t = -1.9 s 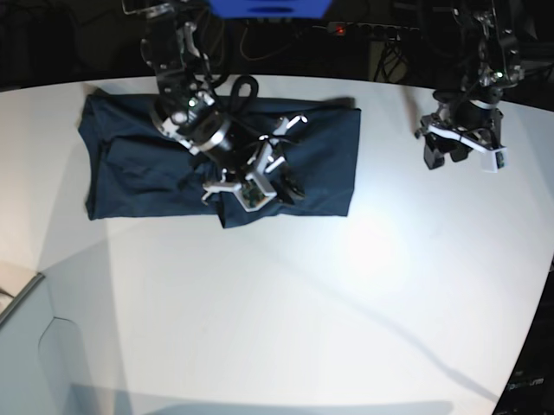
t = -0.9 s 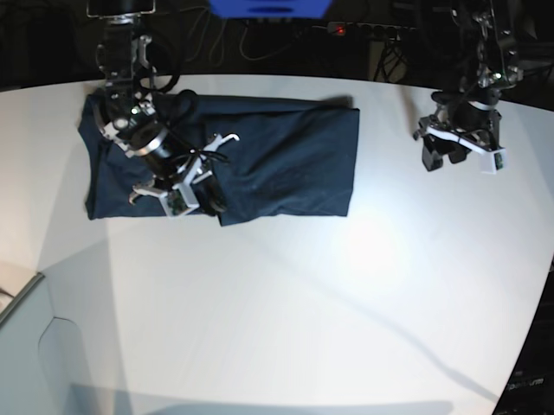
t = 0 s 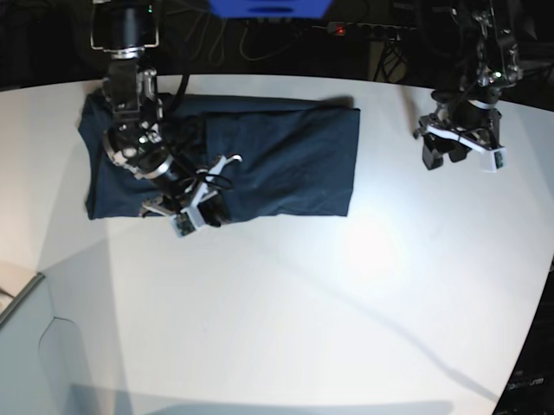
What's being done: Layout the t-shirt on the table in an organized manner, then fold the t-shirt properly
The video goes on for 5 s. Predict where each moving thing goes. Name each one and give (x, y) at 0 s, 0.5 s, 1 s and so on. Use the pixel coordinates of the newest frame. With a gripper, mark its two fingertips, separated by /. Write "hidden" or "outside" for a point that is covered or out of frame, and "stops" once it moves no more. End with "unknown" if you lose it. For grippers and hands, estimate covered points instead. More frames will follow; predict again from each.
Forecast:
dark navy t-shirt: (221, 158) (218, 159) (218, 159) (219, 159) (221, 159) (224, 162) (229, 165) (265, 167) (304, 164) (308, 164) (311, 164)
robot's left gripper: (452, 159)/(431, 165) (452, 161)/(431, 167) (453, 170)/(432, 176) (452, 171)/(431, 177) (452, 171)/(431, 177) (452, 170)/(431, 175) (453, 169)/(431, 174) (453, 169)/(431, 174) (427, 161)/(411, 165) (383, 165)/(383, 165) (384, 172)/(384, 172)
robot's right gripper: (227, 219)/(219, 223) (187, 230)/(180, 233) (109, 201)/(89, 203) (112, 174)/(84, 175) (123, 163)/(95, 162) (121, 169)/(118, 169) (127, 201)/(124, 201) (249, 195)/(246, 196) (312, 188)/(310, 191) (333, 178)/(331, 181) (364, 177)/(363, 180)

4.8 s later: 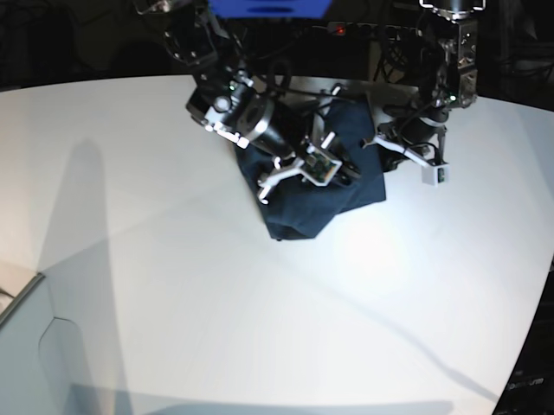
robot's left gripper: (383, 166)/(383, 166) (388, 172)/(388, 172) (397, 169)/(397, 169) (404, 170)/(404, 170) (436, 173)/(436, 173) (456, 159)/(455, 159) (460, 166)/(456, 167) (460, 173)/(454, 175) (469, 167)/(444, 175) (480, 168)/(456, 177) (493, 165)/(470, 175)
robot's right gripper: (354, 173)/(352, 176) (362, 180)/(361, 182) (375, 178)/(355, 204) (275, 235)/(248, 252) (280, 198)/(255, 213) (370, 163)/(351, 187) (319, 208)/(294, 228) (259, 175)/(232, 190) (328, 118)/(306, 138) (350, 105)/(331, 130) (364, 119)/(344, 143)

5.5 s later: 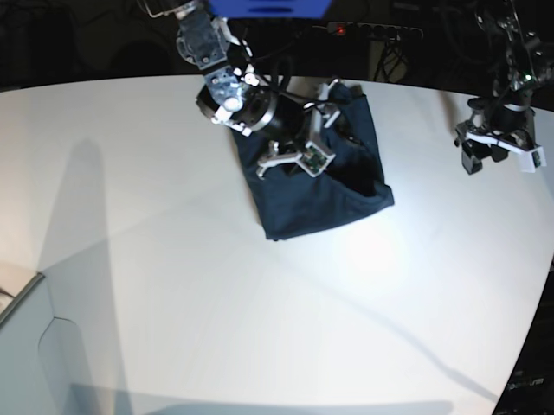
robot's left gripper: (494, 160)/(471, 170) (494, 161)/(471, 171) (494, 162)/(471, 172) (494, 162)/(471, 172) (494, 160)/(471, 170) (508, 153)/(485, 164) (506, 152)/(483, 162) (506, 151)/(483, 161) (480, 152)/(449, 164) (404, 150)/(366, 159) (386, 154)/(364, 162)
robot's right gripper: (353, 143)/(334, 165) (346, 155)/(326, 176) (345, 156)/(326, 177) (351, 162)/(331, 183) (350, 162)/(331, 183) (352, 162)/(329, 187) (369, 137)/(350, 163) (398, 120)/(381, 151) (282, 190)/(252, 210) (233, 181)/(202, 197) (222, 177)/(192, 192)

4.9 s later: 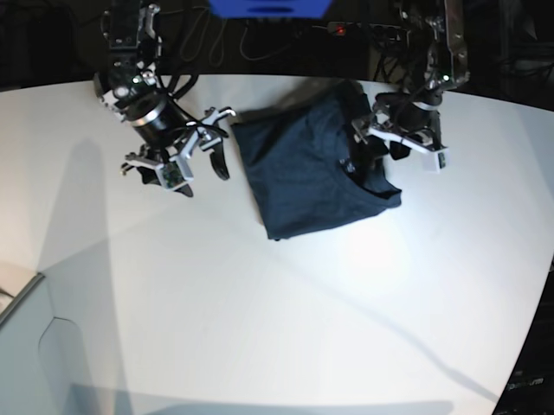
dark navy t-shirt: (314, 163) (312, 172) (275, 178) (238, 180) (204, 175) (201, 171) (203, 172) (203, 172) (208, 174) (211, 175) (212, 176)
robot's left gripper: (393, 154)/(362, 164) (367, 171)/(363, 172) (322, 204)/(318, 202) (267, 230)/(263, 226) (204, 228)/(202, 223) (210, 242)/(204, 210) (230, 301)/(208, 271) (371, 262)/(339, 251) (409, 168)/(409, 168) (411, 156)/(411, 156) (406, 132)/(406, 132)
robot's right gripper: (224, 177)/(194, 192) (216, 168)/(185, 183) (172, 173)/(141, 183) (127, 161)/(97, 165) (113, 151)/(83, 151) (113, 147)/(83, 147) (114, 150)/(84, 150) (115, 167)/(87, 167) (126, 160)/(98, 161) (142, 150)/(114, 152) (101, 138)/(93, 138)

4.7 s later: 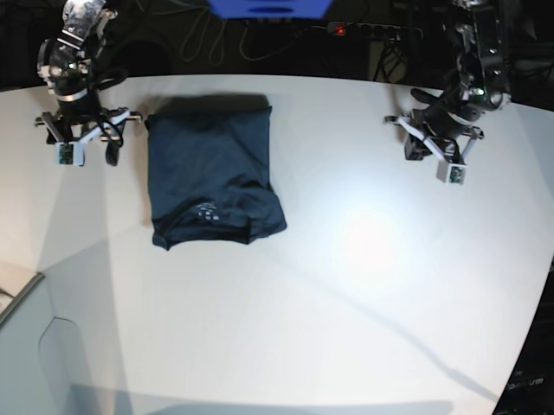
robot's left gripper: (411, 155)/(410, 155) (403, 95)/(403, 95) (385, 44)/(384, 44) (360, 23)/(360, 23) (358, 27)/(358, 27) (356, 26)/(356, 26) (374, 24)/(374, 24) (362, 21)/(362, 21) (363, 16)/(363, 16) (362, 11)/(362, 11) (360, 12)/(360, 12)
robot's right gripper: (115, 162)/(86, 162) (97, 122)/(96, 122) (99, 79)/(98, 79) (154, 38)/(153, 38) (163, 33)/(162, 33) (162, 22)/(162, 22) (164, 27)/(163, 27) stops

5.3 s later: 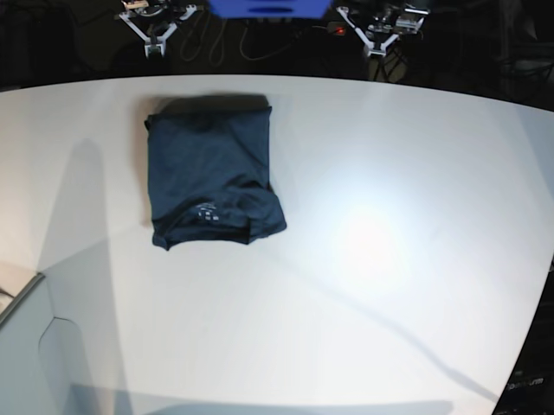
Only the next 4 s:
robot's left gripper: (360, 16)/(360, 16) (360, 18)/(360, 18) (360, 17)/(360, 17) (360, 18)/(360, 18) (355, 17)/(355, 17) (366, 18)/(366, 18) (367, 18)/(367, 18) (367, 27)/(367, 27) (369, 27)/(369, 27)
robot's right gripper: (166, 29)/(165, 29) (166, 29)/(165, 29) (166, 29)/(165, 29) (166, 29)/(165, 29) (166, 29)/(165, 29) (154, 30)/(153, 30) (157, 29)/(156, 29) (170, 27)/(169, 27) (178, 26)/(177, 26)

